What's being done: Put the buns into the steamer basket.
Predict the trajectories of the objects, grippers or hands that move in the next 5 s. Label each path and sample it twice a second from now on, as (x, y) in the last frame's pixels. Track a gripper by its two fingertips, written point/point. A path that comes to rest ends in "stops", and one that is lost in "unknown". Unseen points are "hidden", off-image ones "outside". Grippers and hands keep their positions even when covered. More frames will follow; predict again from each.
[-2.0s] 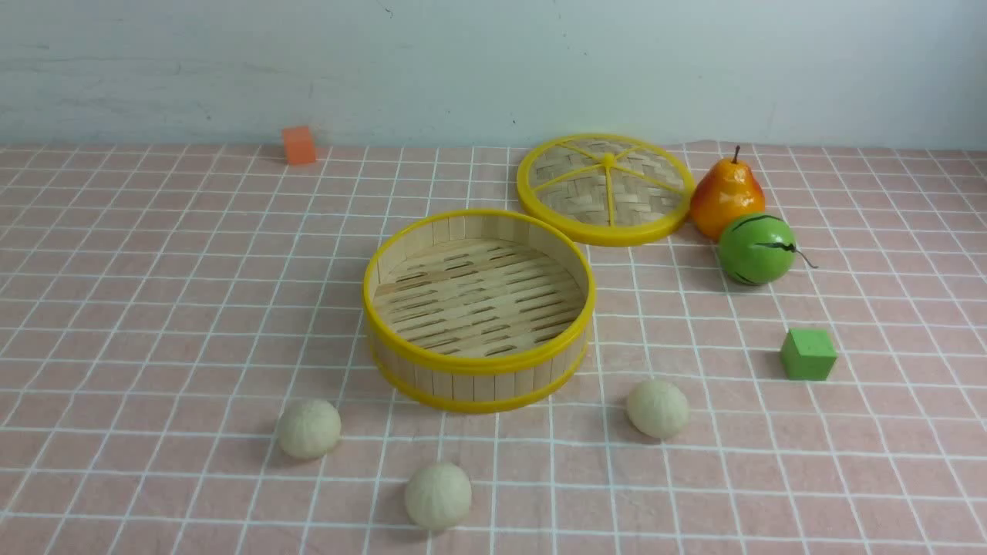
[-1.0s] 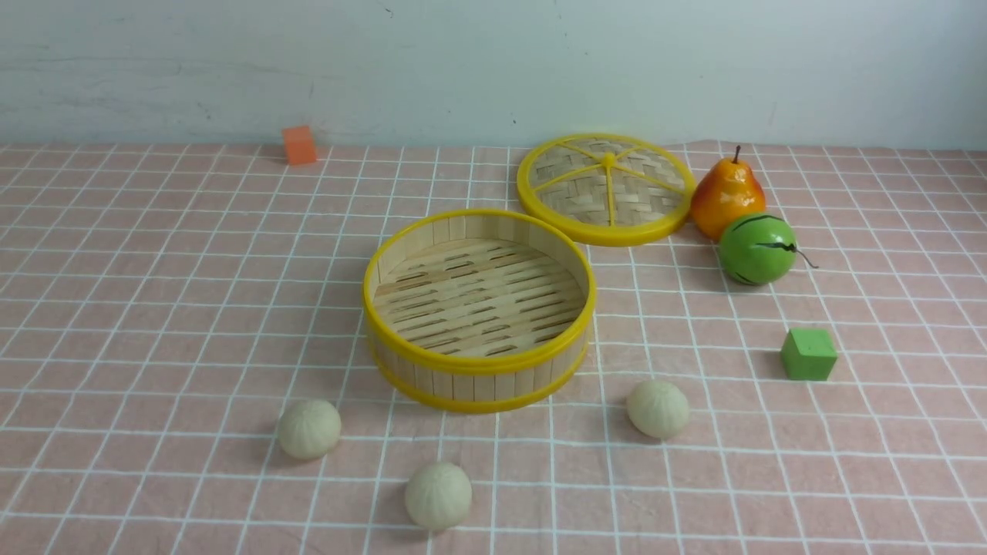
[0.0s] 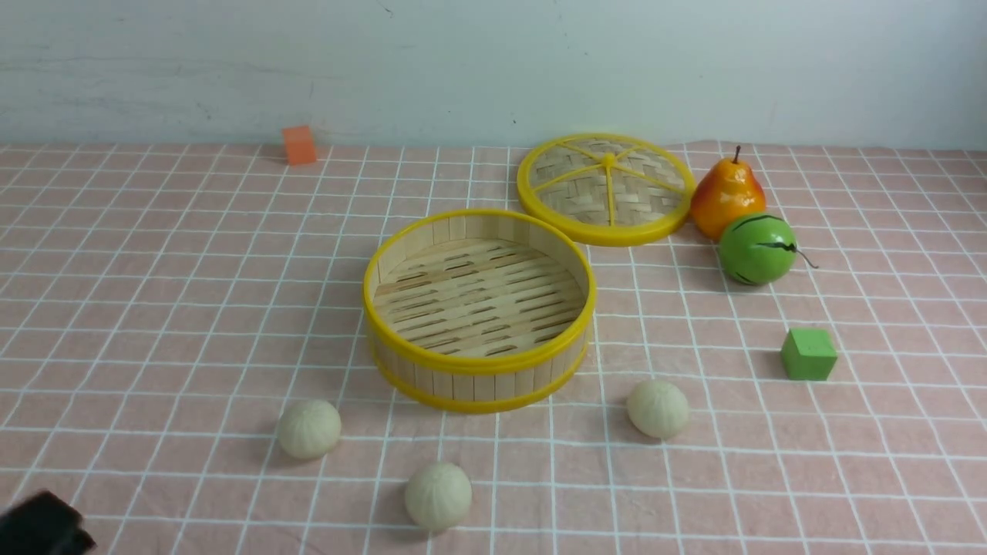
white steamed bun: (310, 429) (310, 429) (310, 429) (310, 429) (310, 429) (348, 368) (394, 292) (435, 274) (412, 309) (413, 307) hidden
robot's left gripper: (63, 543)/(62, 520) (9, 458)/(45, 451) (160, 401)/(160, 401) (278, 417)/(322, 429) (290, 399)/(341, 408) (305, 422)/(329, 426) (330, 332)/(331, 332) (433, 269)/(434, 269) (407, 290)/(450, 297) (380, 171)/(450, 174) (381, 402)/(453, 431)

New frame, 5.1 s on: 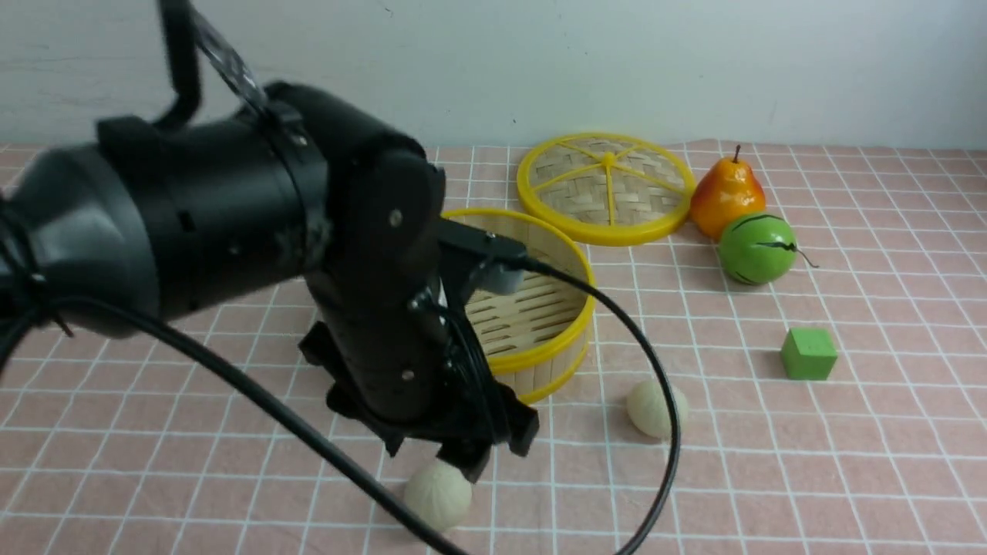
white steamed bun: (438, 495) (437, 495) (435, 493) (466, 285) (470, 330) stops
robot's left gripper: (405, 433)/(473, 465) (417, 453)/(473, 488) (444, 475)/(455, 482) (472, 265)/(473, 266) (467, 318)/(491, 325) (439, 290)/(494, 303) (301, 91)/(370, 96) (123, 355)/(129, 356) (38, 489)/(39, 490) (39, 490)/(42, 491) (34, 484)/(39, 486)

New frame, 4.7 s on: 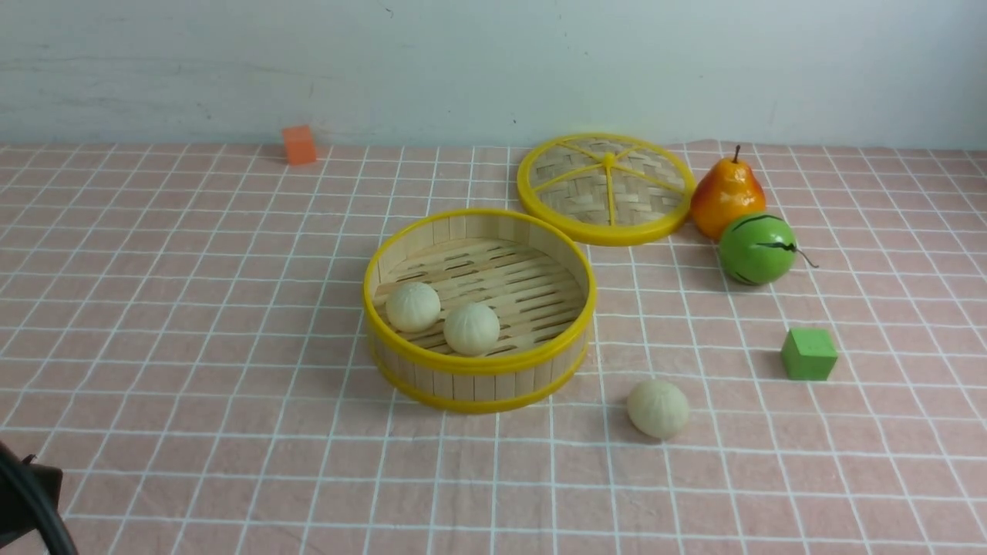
white steamed bun: (657, 409) (657, 409) (657, 409) (657, 409) (655, 405) (629, 383) (570, 338) (534, 311) stops
robot's left gripper: (36, 486)/(39, 487) (31, 480)/(38, 482) (26, 477)/(35, 480) (23, 476)/(35, 479) (23, 476)/(36, 480) (27, 480)/(40, 484) (27, 480)/(42, 485) (9, 484)/(26, 489) outside stops
robot's right gripper: outside outside (875, 368)/(876, 367) (668, 373)/(701, 350) (630, 414)/(672, 387) (622, 326)/(625, 324) (537, 261)/(544, 257) (509, 284)/(567, 260) (610, 63)/(651, 49) outside (959, 126)/(961, 125)

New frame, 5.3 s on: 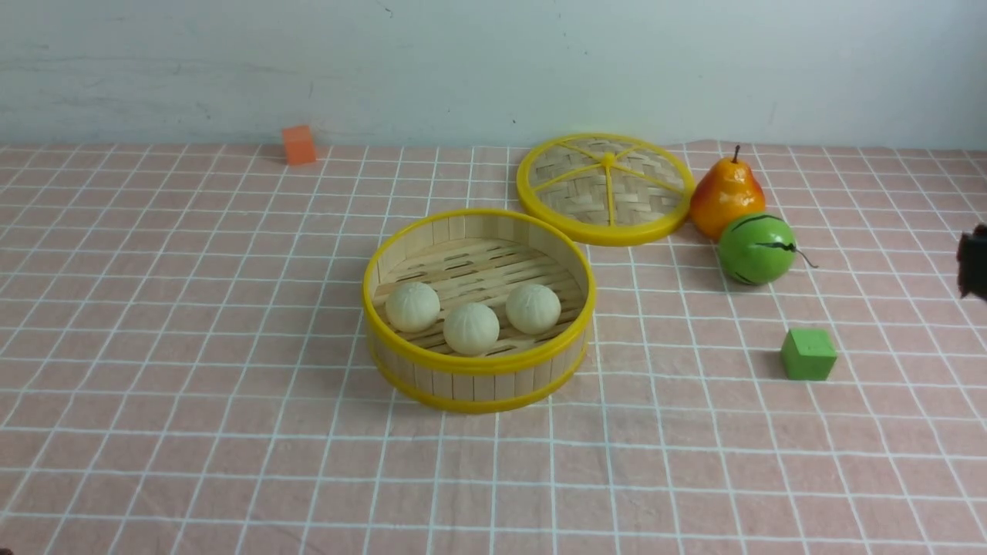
robot's right gripper: (958, 247)/(961, 246) (943, 341)/(943, 341) outside outside outside outside outside stops

